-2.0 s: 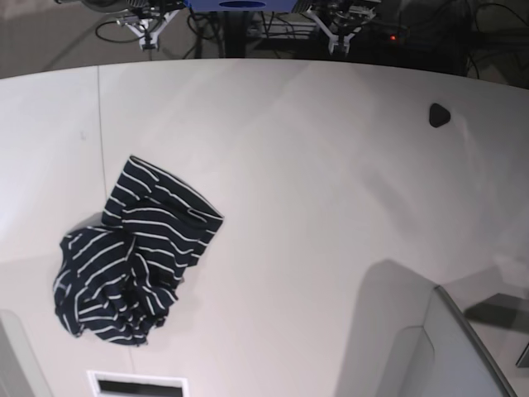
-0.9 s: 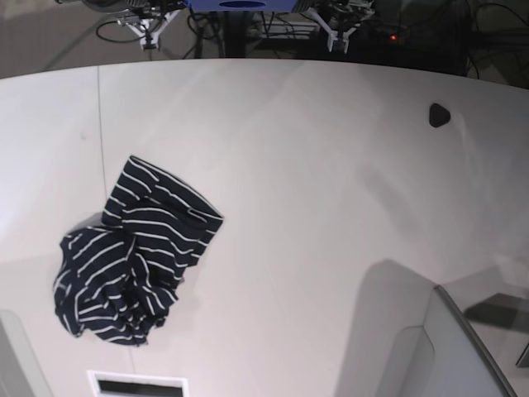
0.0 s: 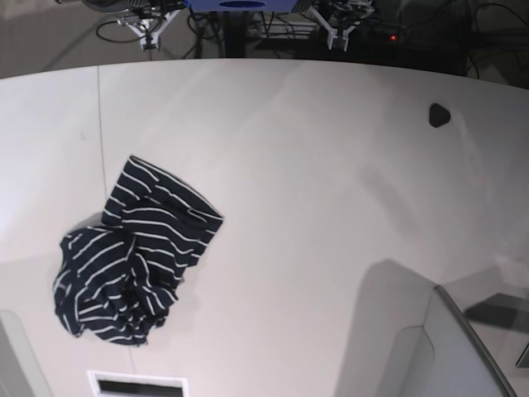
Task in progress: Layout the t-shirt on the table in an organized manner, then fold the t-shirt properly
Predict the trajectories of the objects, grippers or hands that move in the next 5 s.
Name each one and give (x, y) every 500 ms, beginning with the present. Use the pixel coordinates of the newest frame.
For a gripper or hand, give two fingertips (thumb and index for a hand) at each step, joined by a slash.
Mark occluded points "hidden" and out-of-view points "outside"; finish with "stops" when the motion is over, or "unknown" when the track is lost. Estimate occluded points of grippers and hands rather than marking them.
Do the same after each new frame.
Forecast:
robot's left gripper: (329, 16)/(328, 16) (329, 16)/(328, 16) (334, 15)/(323, 14) (336, 11)/(321, 9) (336, 11)/(321, 9) (335, 11)/(320, 9) (332, 11)/(309, 7) (332, 3)/outside (332, 7)/(309, 4) outside (328, 38)/(305, 35)

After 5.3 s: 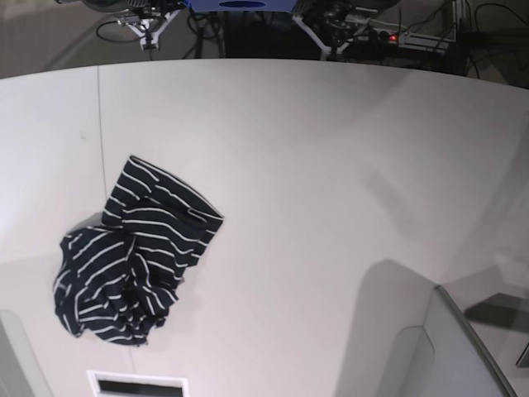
human hand: outside outside (322, 34)/(315, 30) (315, 35)/(308, 31) (313, 35)/(303, 31) (312, 35)/(298, 31) stops
robot's left gripper: (328, 34)/(305, 31) (329, 14)/(306, 11) stops

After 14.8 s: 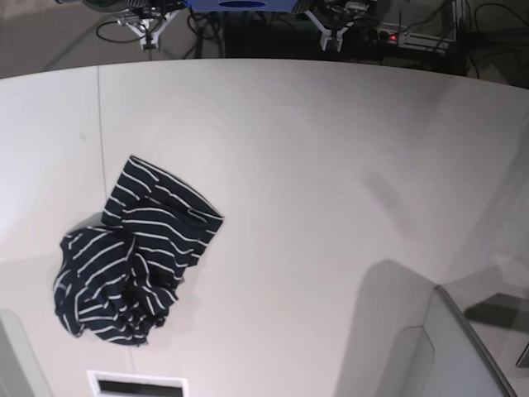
robot's left gripper: (329, 16)/(306, 13) (329, 59)/(306, 56) (330, 12)/(307, 6) (331, 15)/(309, 8) (332, 20)/(310, 12) (342, 29)/(319, 21) (335, 6)/(335, 6) (335, 4)/(335, 4) outside outside outside
robot's right gripper: (160, 11)/(160, 11) (160, 11)/(160, 11) (160, 55)/(160, 55) (158, 41)/(158, 41) (175, 12)/(174, 12) (168, 1)/(167, 1) (165, 1)/(165, 1) outside outside outside outside

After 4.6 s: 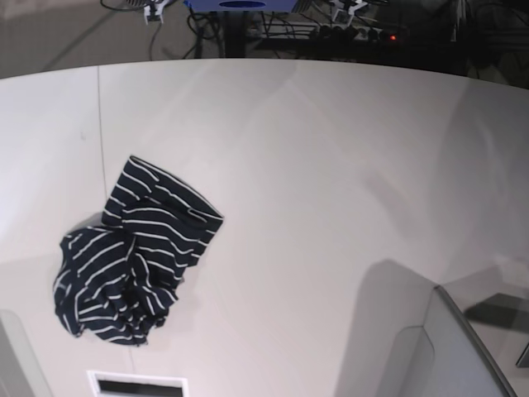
navy striped t-shirt: (135, 252) (135, 252) (135, 252) (135, 252) (135, 252) (135, 252) (135, 252) (135, 250) (137, 242) (152, 231) (173, 231)
robot's left gripper: outside outside (387, 26)/(386, 26) (369, 158)/(368, 157) (340, 167)/(339, 167) (296, 152)/(296, 151) (352, 140)/(351, 140) (354, 140)/(353, 140) (335, 151)/(334, 151) (208, 194)/(207, 194) (192, 190)/(191, 190)
robot's right gripper: outside outside (120, 10)/(119, 10) (100, 204)/(69, 196) (108, 186)/(77, 182) (108, 231)/(77, 225) (99, 256)/(78, 237) (108, 246)/(93, 230) (108, 208)/(107, 207) (133, 197)/(132, 197) (134, 192)/(133, 191)

